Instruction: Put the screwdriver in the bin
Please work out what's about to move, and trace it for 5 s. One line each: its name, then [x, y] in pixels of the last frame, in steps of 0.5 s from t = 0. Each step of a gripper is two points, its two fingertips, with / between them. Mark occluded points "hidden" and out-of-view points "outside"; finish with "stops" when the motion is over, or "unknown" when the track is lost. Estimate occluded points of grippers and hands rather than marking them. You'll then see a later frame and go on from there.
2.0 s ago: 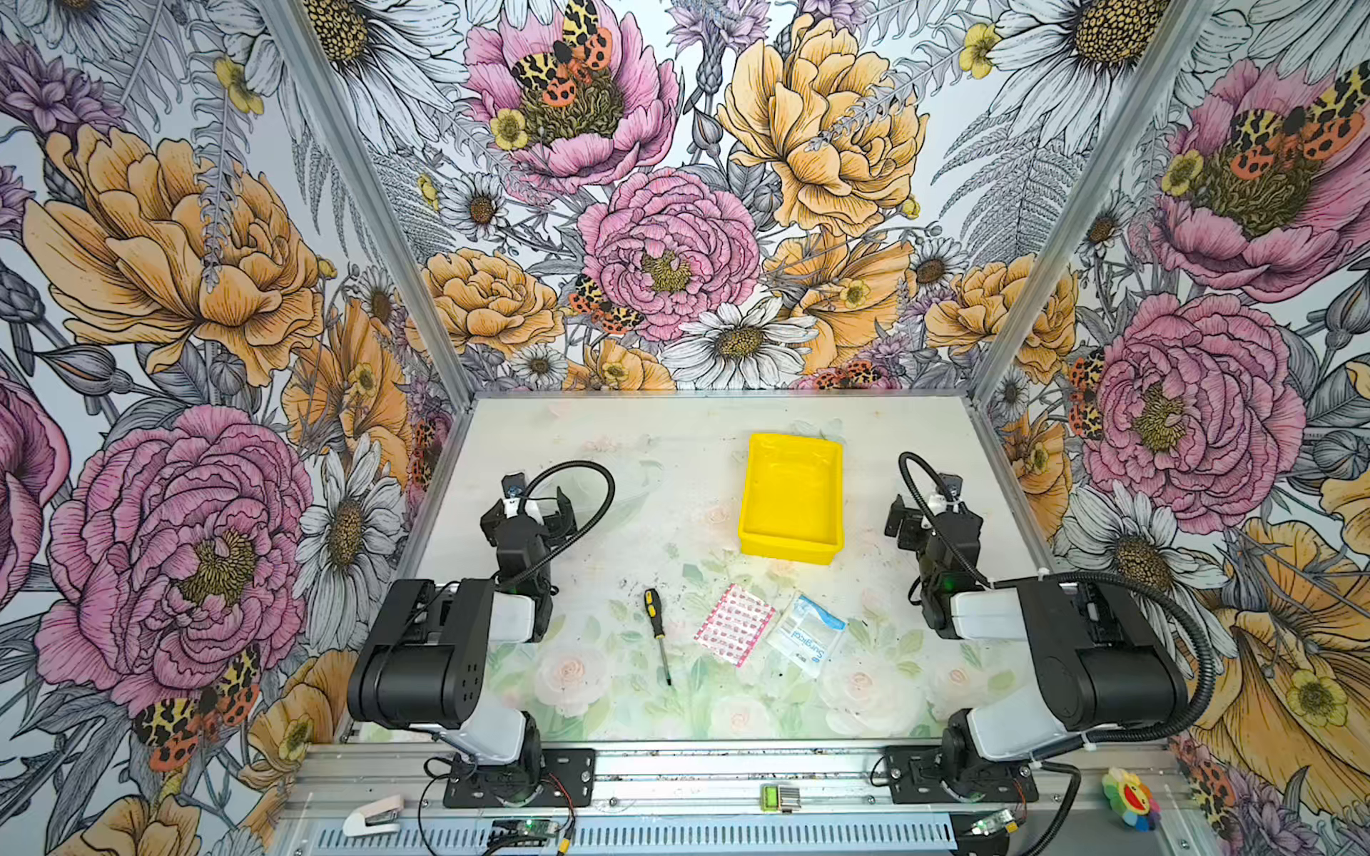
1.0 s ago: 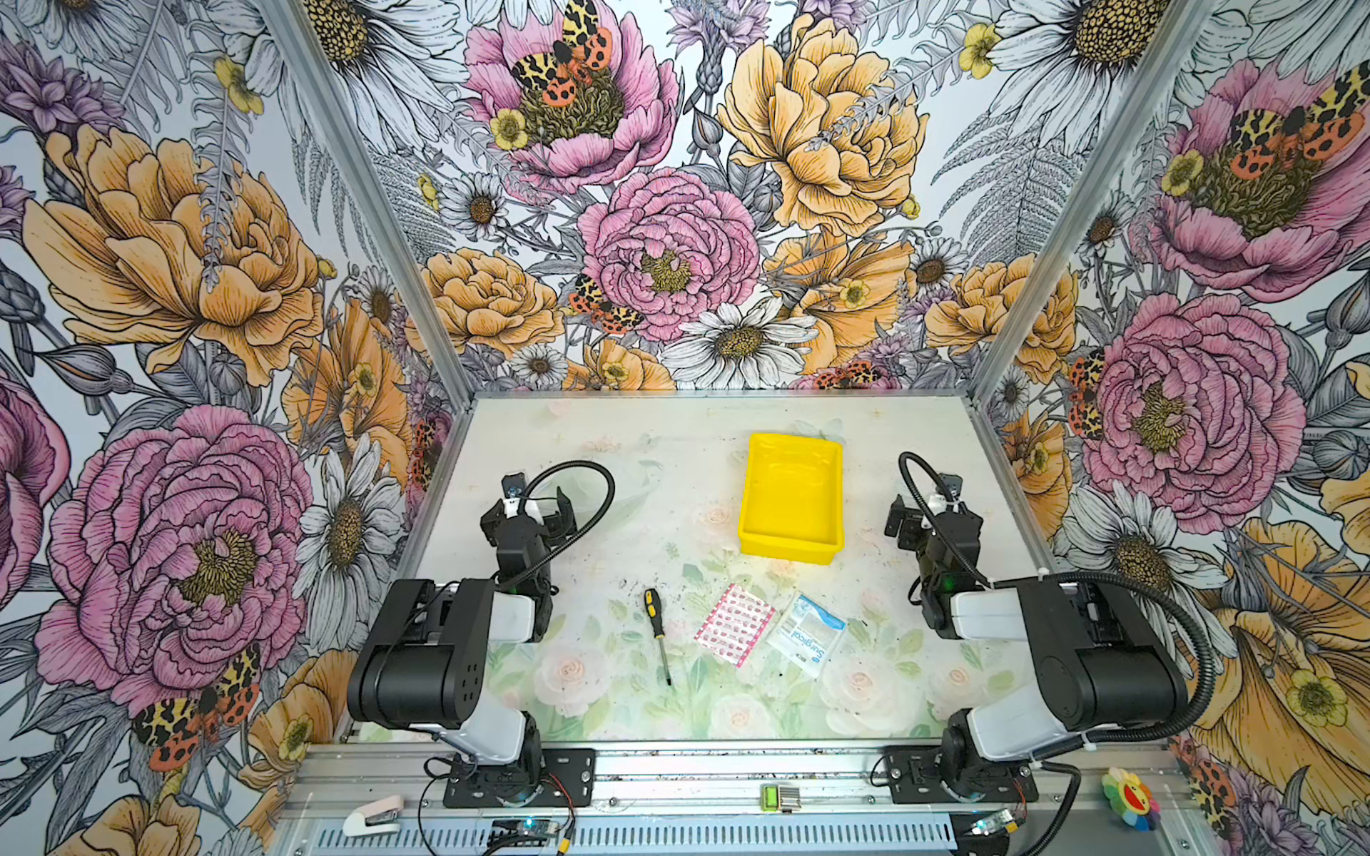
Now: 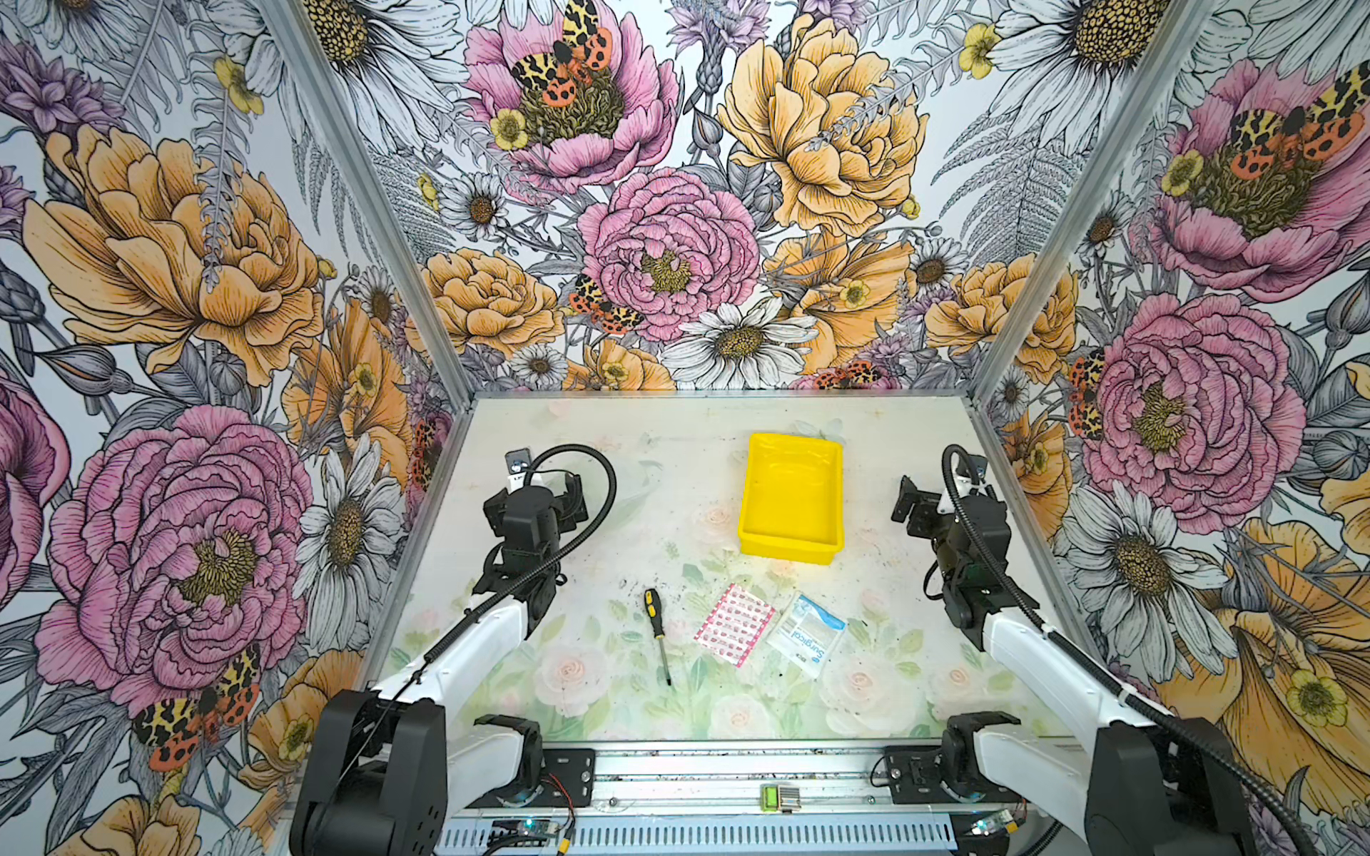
black and yellow screwdriver: [657, 627] [657, 627] [657, 627] [657, 627] [657, 627] [657, 627] [662, 626] [677, 601] [715, 501] [772, 474] [786, 488]
left gripper: [501, 490]/[572, 475] [553, 503]/[618, 495] [592, 532]/[654, 523] [618, 574]/[680, 558] [629, 598]/[681, 583] [635, 622]/[676, 610] [650, 617]/[669, 613] [666, 592]/[685, 590] [704, 492]/[723, 490] [763, 463]/[782, 463] [777, 477]/[796, 477]
right gripper: [903, 479]/[970, 488] [845, 487]/[906, 488] [799, 516]/[854, 508] [763, 566]/[813, 547] [752, 593]/[801, 572] [758, 602]/[807, 580] [764, 610]/[814, 586] [770, 604]/[819, 583] [791, 583]/[843, 566] [808, 565]/[861, 556] [818, 561]/[873, 554]

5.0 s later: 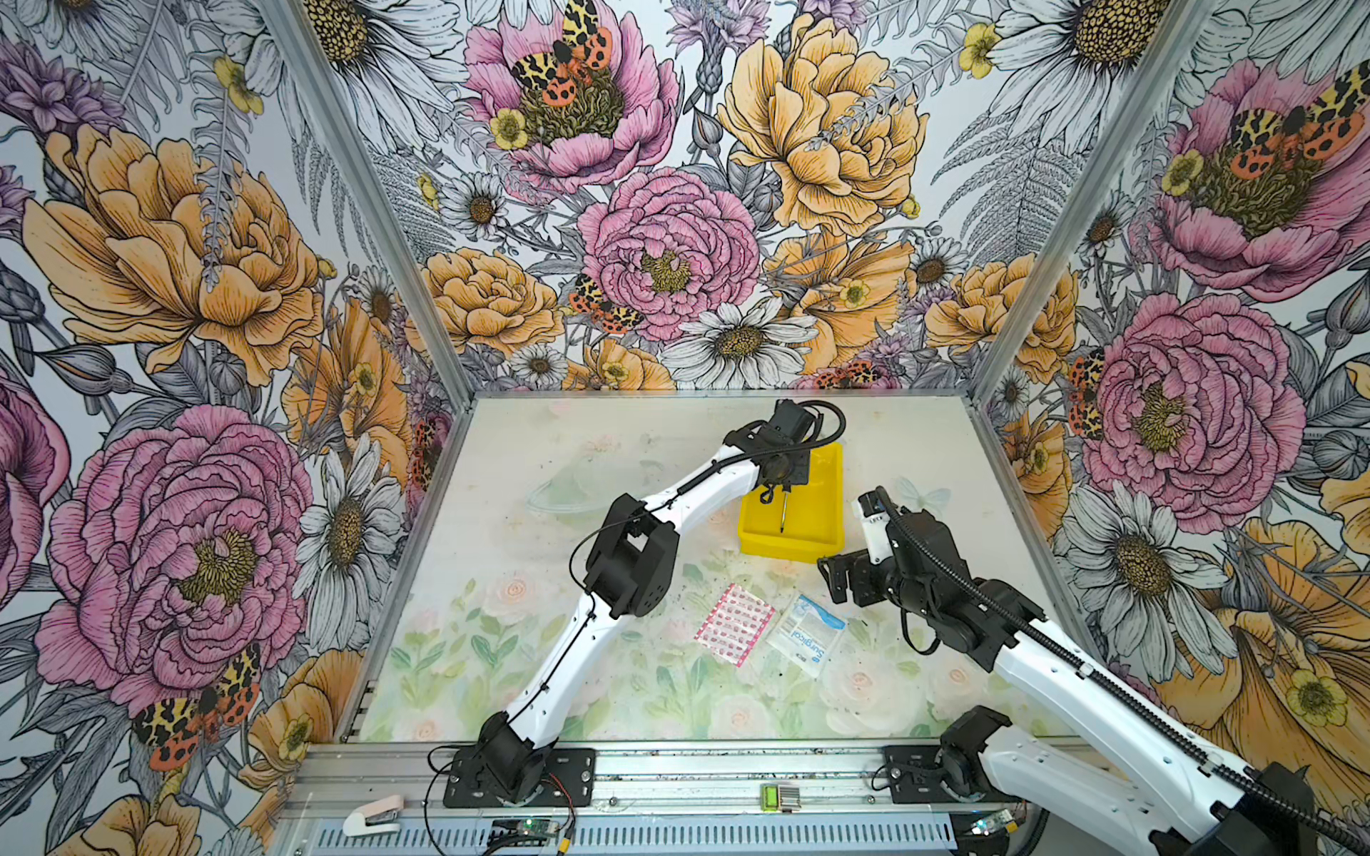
left gripper: [777, 477]/[796, 477] [777, 482]/[796, 482] [775, 485]/[795, 485] [770, 486]/[799, 486] [767, 481]/[804, 481] [732, 484]/[775, 484] [676, 498]/[723, 498] [619, 513]/[670, 513] [577, 519]/[632, 517] [534, 523]/[594, 519] [504, 525]/[569, 516]
right gripper: [818, 561]/[873, 554] [836, 552]/[892, 548] [842, 548]/[900, 546] [845, 546]/[905, 546] [851, 542]/[911, 544] [861, 536]/[920, 540] [872, 533]/[931, 542] [884, 531]/[942, 543] [906, 536]/[965, 551] [921, 547]/[984, 562] [918, 550]/[984, 560]

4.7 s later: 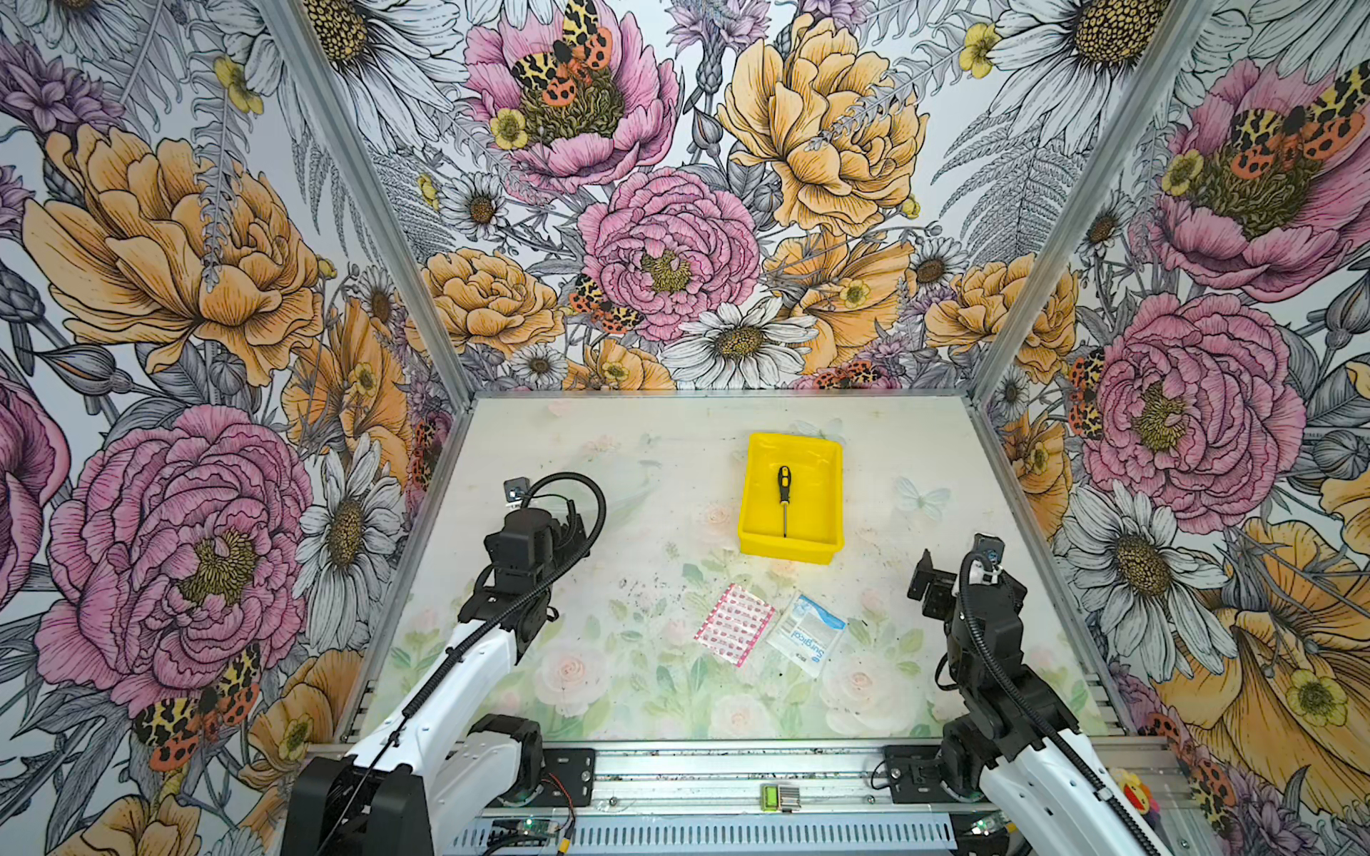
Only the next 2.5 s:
left gripper: [516, 524]/[578, 520] [496, 526]/[564, 513] [489, 514]/[556, 499] [489, 503]/[554, 488] stops
right gripper: [925, 552]/[989, 567] [914, 549]/[980, 555] [908, 520]/[973, 524] [903, 499]/[967, 503] stops

